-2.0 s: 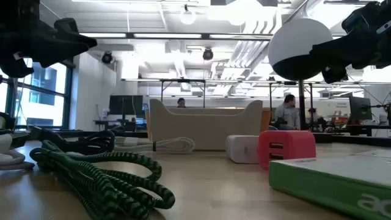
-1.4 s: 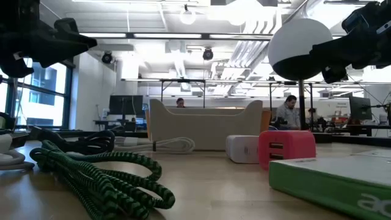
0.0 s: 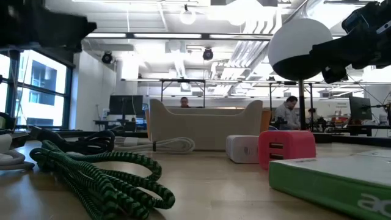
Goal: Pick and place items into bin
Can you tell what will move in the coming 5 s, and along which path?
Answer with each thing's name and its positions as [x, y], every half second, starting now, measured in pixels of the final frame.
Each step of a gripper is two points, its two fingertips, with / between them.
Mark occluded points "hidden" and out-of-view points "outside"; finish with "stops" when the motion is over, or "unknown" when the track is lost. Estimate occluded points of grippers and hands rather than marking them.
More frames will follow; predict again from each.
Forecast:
robot's left gripper: [95, 16]/[86, 10] outside [96, 9]/outside outside outside outside outside [85, 17]/outside [81, 26]/[58, 8] [87, 30]/[67, 14] [90, 32]/[71, 17]
robot's right gripper: [311, 53]/[308, 56] [310, 37]/[307, 42] [304, 28]/[302, 34] outside outside outside [332, 27]/[302, 53] [298, 62]/[267, 81] [296, 124]/[265, 128] [303, 136]/[272, 135] [304, 146]/[272, 145]

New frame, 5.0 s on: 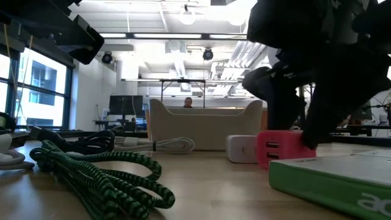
pink USB charger: [286, 150] [284, 149] [283, 149] [284, 149] [284, 149] [280, 124] [264, 77] [224, 38] [215, 60] [232, 95] hidden
robot's left gripper: [90, 32]/[71, 17] [89, 33]/[70, 18] [91, 34]/[72, 19] [95, 36]/[78, 22] [96, 36]/[79, 22] [97, 38]/[81, 25] [101, 39]/[86, 28] [113, 45]/[105, 37] [117, 44]/[109, 36] [119, 47]/[114, 39] [122, 48]/[119, 41]
robot's right gripper: [304, 146]/[272, 145] [293, 146]/[271, 146] [299, 148]/[278, 149] [301, 153]/[282, 153] [299, 152]/[282, 153] [296, 143]/[282, 146] [273, 64]/[263, 79] [228, 36]/[230, 44] [195, 56]/[199, 61] [230, 95]/[236, 96] [235, 110]/[241, 111]

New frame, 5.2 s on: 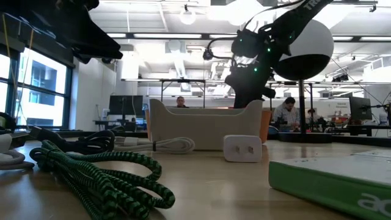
beige plastic bin: [206, 126] [206, 126] [206, 126] [206, 126] [206, 126] [206, 126] [204, 126] [201, 124] [209, 116] [213, 126] [213, 126]
robot's left gripper: [122, 48]/[120, 41] [122, 48]/[119, 41] [121, 48]/[119, 41] [121, 48]/[118, 41] [120, 48]/[116, 40] [116, 51]/[111, 43] [115, 53]/[110, 46] [114, 55]/[109, 48] [113, 49]/[106, 39] [117, 48]/[111, 40] [108, 41]/[95, 34]
robot's right gripper: [234, 112]/[241, 113] [234, 113]/[241, 115] [228, 65]/[230, 74] [263, 47]/[249, 58] [259, 92]/[243, 102] [245, 115]/[240, 123] [245, 123]/[239, 130] [237, 127]/[231, 133] [258, 114]/[250, 128] [285, 92]/[282, 100] [273, 86]/[287, 110]

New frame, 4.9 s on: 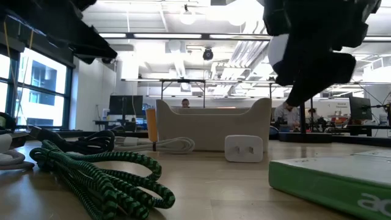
white wall charger: [244, 149] [244, 149] [237, 149] [222, 150] [263, 148] [270, 147] [268, 147] [271, 147] [275, 147] [283, 148] [293, 149]
robot's left gripper: [115, 46]/[107, 39] [98, 50]/[79, 41] [98, 66]/[80, 58] [89, 64]/[67, 56] [90, 66]/[69, 59] [92, 67]/[72, 59] stops
robot's right gripper: [280, 85]/[290, 107] [248, 109]/[278, 133] [218, 112]/[250, 137] [193, 141]/[233, 159] [268, 159]/[301, 156] [278, 160]/[302, 156] [267, 145]/[288, 141] [259, 147]/[277, 142] [277, 160]/[292, 152] [274, 162]/[287, 155] [308, 165]/[312, 160]

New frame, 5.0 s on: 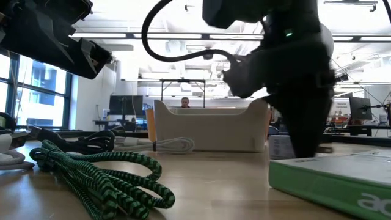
white wall charger: [293, 149] [297, 150] [302, 151] [290, 149] [259, 139] [221, 100] [191, 36] [175, 12] [183, 28] [213, 45] [226, 55]
robot's right gripper: [308, 165]/[312, 160] [340, 169]/[340, 161] [304, 166]/[311, 164] [291, 163]/[300, 165] [252, 148]/[266, 159] [210, 96]/[225, 116] [178, 24]/[189, 51] [166, 0]/[174, 25] [173, 22]/[179, 39] [211, 43]/[216, 52] [220, 53]/[225, 61]

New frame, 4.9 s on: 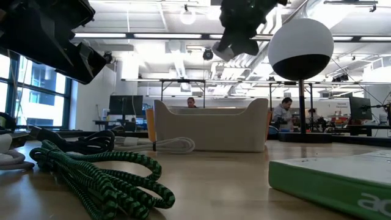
white wall charger: [223, 51] [236, 73] hidden hidden hidden hidden hidden hidden hidden hidden hidden
coiled black USB cable: [75, 142] [75, 142] [75, 142] [75, 142] [75, 142] [75, 142] [75, 142] [75, 142] [75, 142] [71, 142] [66, 143]
robot's left gripper: [89, 71]/[70, 61] [90, 71]/[73, 61] [100, 73]/[87, 64] [101, 73]/[88, 63] [103, 73]/[91, 65] [103, 73]/[91, 64] [95, 69]/[80, 58] [75, 100]/[52, 96] [89, 104]/[64, 105] [75, 145]/[46, 147] [66, 147]/[62, 147]
robot's right gripper: [219, 51]/[223, 59] [230, 74]/[235, 81] [231, 93]/[238, 100] [228, 114]/[236, 118] [226, 112]/[235, 117] [223, 100]/[232, 106] [226, 55]/[231, 67] outside/[237, 18] outside outside [370, 1]/[360, 38]

